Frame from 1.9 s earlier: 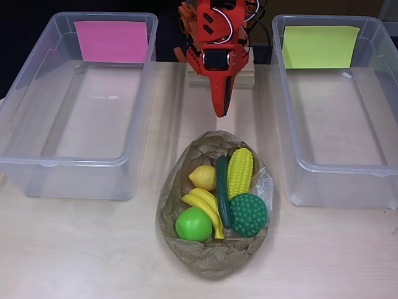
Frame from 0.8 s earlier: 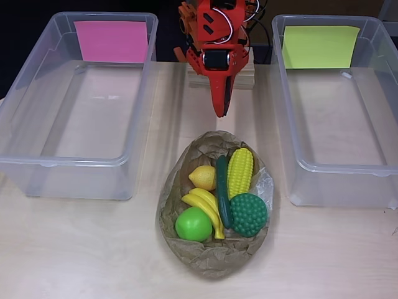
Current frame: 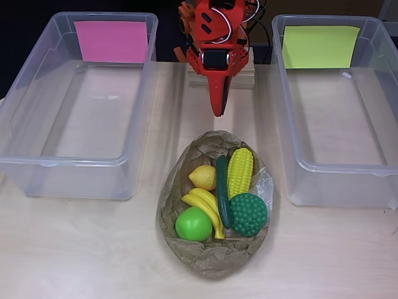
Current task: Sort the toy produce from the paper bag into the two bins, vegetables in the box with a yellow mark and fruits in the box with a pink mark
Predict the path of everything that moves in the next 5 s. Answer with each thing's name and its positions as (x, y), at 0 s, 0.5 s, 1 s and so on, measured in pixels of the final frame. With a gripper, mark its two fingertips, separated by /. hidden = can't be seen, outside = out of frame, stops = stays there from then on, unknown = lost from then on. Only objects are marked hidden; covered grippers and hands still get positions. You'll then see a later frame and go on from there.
green toy broccoli: (248, 215) (248, 215) (248, 215) (248, 215) (248, 214) (246, 205) (258, 174) (311, 117) (346, 74) (331, 88) (328, 106)
gripper: (220, 115)/(220, 115) (226, 97)/(226, 97) (256, 171)/(252, 188) (267, 188)/(253, 214) (258, 197)/(248, 217) (251, 203)/(249, 207) (257, 169)/(256, 172) (357, 74)/(357, 76) (349, 73)/(348, 75) (332, 79)/(323, 88) (362, 61)/(349, 73)

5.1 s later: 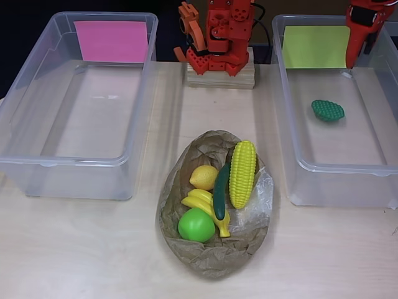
yellow toy corn cob: (243, 174) (243, 174) (243, 174) (243, 174) (243, 177) (243, 183) (239, 186) (236, 189) (239, 185) (266, 135) (312, 76)
dark green toy cucumber: (220, 190) (220, 190) (220, 190) (220, 190) (218, 190) (217, 194) (222, 202) (227, 210) stops
gripper: (369, 53)/(355, 65) (395, 52)/(389, 68) (348, 131)/(339, 139) (242, 148)/(218, 150) (268, 159)/(239, 160) (249, 166)/(225, 167) (261, 179)/(239, 183) (255, 185)/(223, 191) (248, 184)/(233, 187) (261, 141)/(247, 145) (327, 66)/(312, 69)

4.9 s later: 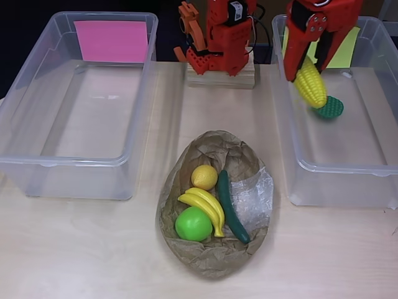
yellow toy corn cob: (309, 80) (322, 61) (295, 88) (300, 88) (306, 88) stops
green toy apple: (193, 224) (193, 224) (193, 224) (193, 224) (193, 224) (193, 224) (190, 225) (193, 229) (203, 225) (218, 197) (233, 168)
gripper: (317, 76)/(302, 79) (330, 63)/(317, 64) (312, 73)/(290, 76) (344, 70)/(325, 78) (354, 108)/(342, 117) (245, 197)/(213, 206) (216, 216)/(177, 227) (209, 220)/(181, 229) (209, 219)/(194, 225) (226, 188)/(213, 194) (245, 161)/(233, 166)

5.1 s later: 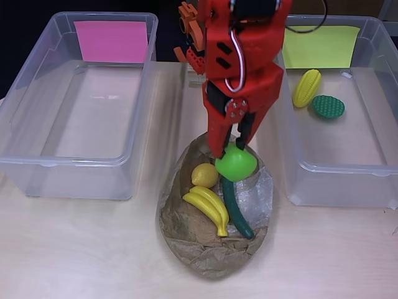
green toy apple: (236, 162) (119, 73) (107, 99) (87, 81) (78, 73) stops
yellow toy lemon: (205, 176) (205, 176) (205, 176) (205, 176) (204, 176) (204, 176) (203, 174) (203, 169) (202, 180) (207, 191) (216, 191)
yellow toy banana bunch: (208, 209) (208, 209) (208, 209) (208, 209) (208, 209) (207, 210) (204, 211) (200, 214) (199, 215) (197, 219) (197, 220)
dark green toy cucumber: (233, 204) (233, 204) (233, 204) (233, 204) (232, 204) (231, 203) (229, 202) (225, 201) (225, 203) (226, 204) (230, 204)
gripper: (240, 149)/(228, 153) (121, 58)/(110, 57) (101, 76)/(93, 75) (105, 76)/(91, 74) (218, 145)/(192, 156) (232, 172)/(194, 175) (217, 185)/(194, 187) (218, 162)/(184, 167) (219, 172)/(187, 181) (219, 185)/(188, 197) (223, 188)/(192, 206)

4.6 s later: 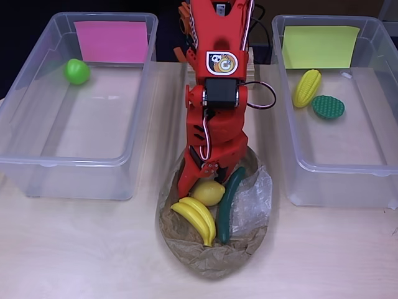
yellow toy lemon: (208, 193) (218, 191) (228, 188) (191, 133) (122, 73) (102, 76) (104, 88) (96, 86) (96, 86) (107, 84) (99, 78)
yellow toy banana bunch: (197, 219) (197, 220) (197, 221) (197, 221) (197, 221) (197, 221) (197, 221) (197, 221) (197, 221) (206, 218) (203, 207)
dark green toy cucumber: (226, 204) (231, 204) (235, 204) (229, 204) (225, 205) (225, 205) (225, 205) (225, 205) (227, 205) stops
gripper: (218, 185)/(191, 197) (224, 191)/(195, 209) (226, 195)/(211, 206) (223, 142)/(206, 150) (118, 70)/(98, 66) (119, 73)/(95, 66) (110, 64)/(70, 52) (202, 145)/(162, 160) (222, 198)/(186, 227) (219, 206)/(199, 222) (213, 196)/(193, 211)

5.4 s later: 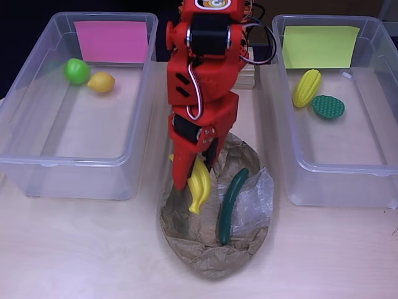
yellow toy lemon: (101, 82) (101, 80) (99, 82) (98, 78) (104, 70) (116, 66) stops
yellow toy banana bunch: (194, 181) (150, 97) (81, 74) (95, 92) (105, 98) (109, 99) stops
dark green toy cucumber: (229, 206) (229, 206) (229, 206) (229, 206) (229, 206) (229, 206) (229, 206) (229, 206) (222, 196) (214, 183) (210, 176)
gripper: (206, 170)/(188, 183) (161, 95)/(138, 98) (98, 78)/(78, 74) (110, 92)/(80, 87) (98, 81)/(60, 73) (127, 93)/(79, 88) (234, 168)/(195, 175) (250, 196)/(216, 194) (249, 214)/(231, 215) (235, 198)/(229, 199) (235, 171)/(230, 172)

